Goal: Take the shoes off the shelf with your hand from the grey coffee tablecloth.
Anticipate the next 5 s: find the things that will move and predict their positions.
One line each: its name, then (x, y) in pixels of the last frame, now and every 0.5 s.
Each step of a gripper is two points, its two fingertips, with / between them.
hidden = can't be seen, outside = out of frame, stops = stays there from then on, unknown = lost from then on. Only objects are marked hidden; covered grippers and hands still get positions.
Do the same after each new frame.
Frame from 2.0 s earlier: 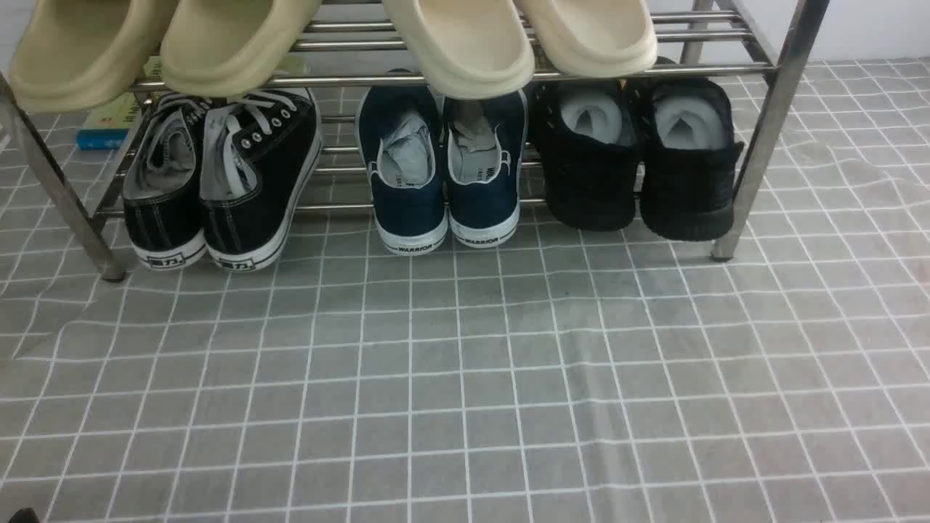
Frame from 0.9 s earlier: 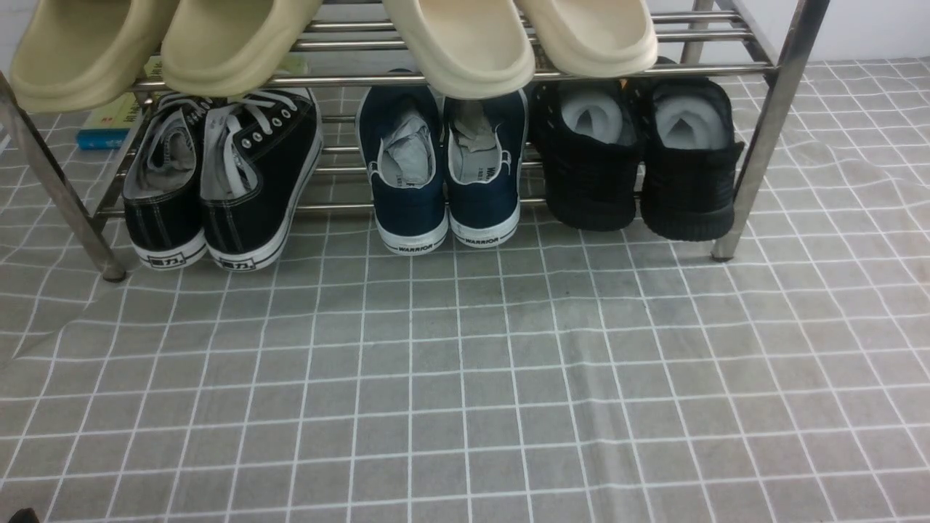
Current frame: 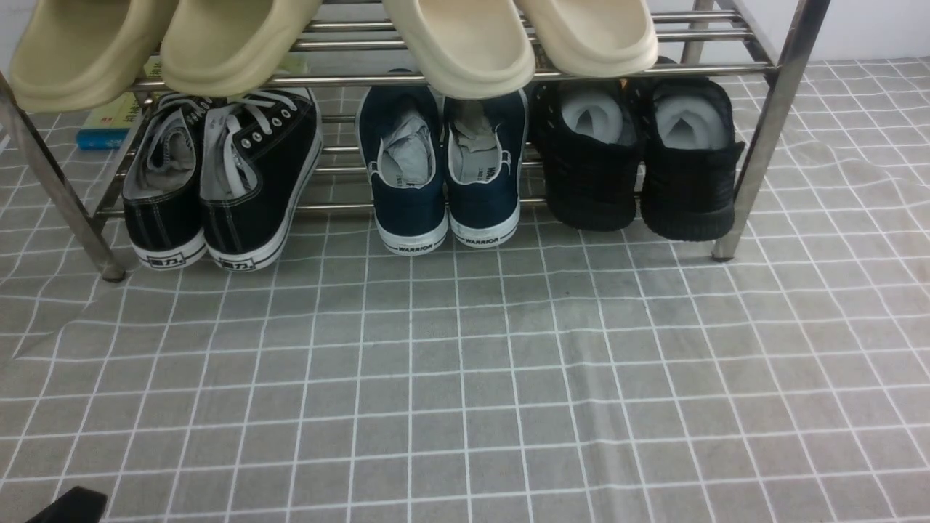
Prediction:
black canvas sneaker with white laces: (173, 176) (173, 176) (173, 176) (173, 176) (171, 179) (134, 236) (99, 328) (91, 375) (87, 394) stops
black canvas sneaker with white laces: (260, 173) (260, 173) (260, 173) (260, 173) (260, 173) (260, 173) (260, 173) (260, 173) (260, 173) (257, 174) (241, 182)
robot's left gripper: outside/(84, 507) (2, 404)/(3, 404) (60, 250)/(93, 208) (117, 228)/(130, 177) (139, 253)/(146, 229) (93, 298)/(95, 295) (5, 416)/(9, 413) (2, 467)/(14, 457) (49, 272)/(104, 223) (198, 242)/(228, 192) (218, 253)/(224, 243)

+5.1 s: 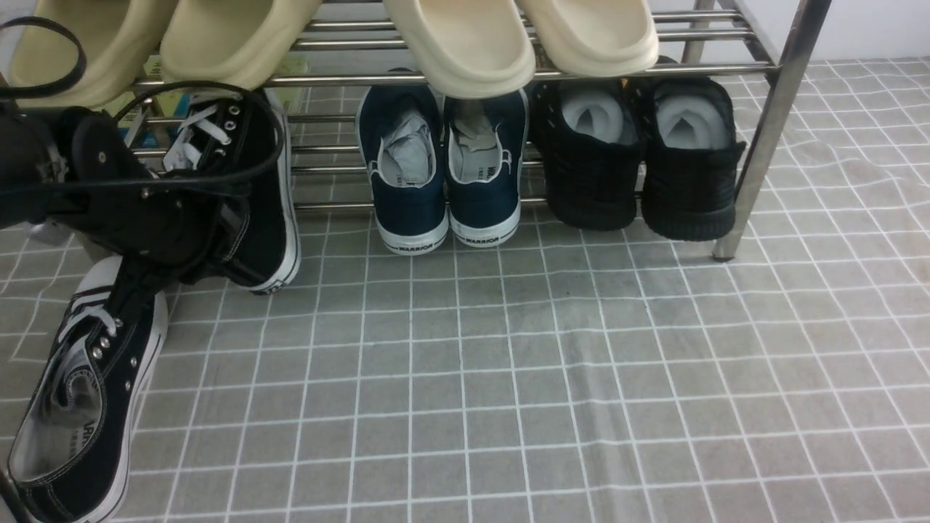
black canvas sneaker with white laces: (238, 183) (211, 276) (193, 392) stops
robot's left gripper: (218, 265)/(220, 262) (147, 360)/(150, 358) (127, 477)/(131, 473) (103, 485)/(117, 474) (38, 442)/(75, 425) (98, 449)/(98, 449) (63, 435)/(65, 436) (31, 485)/(35, 485) outside stops

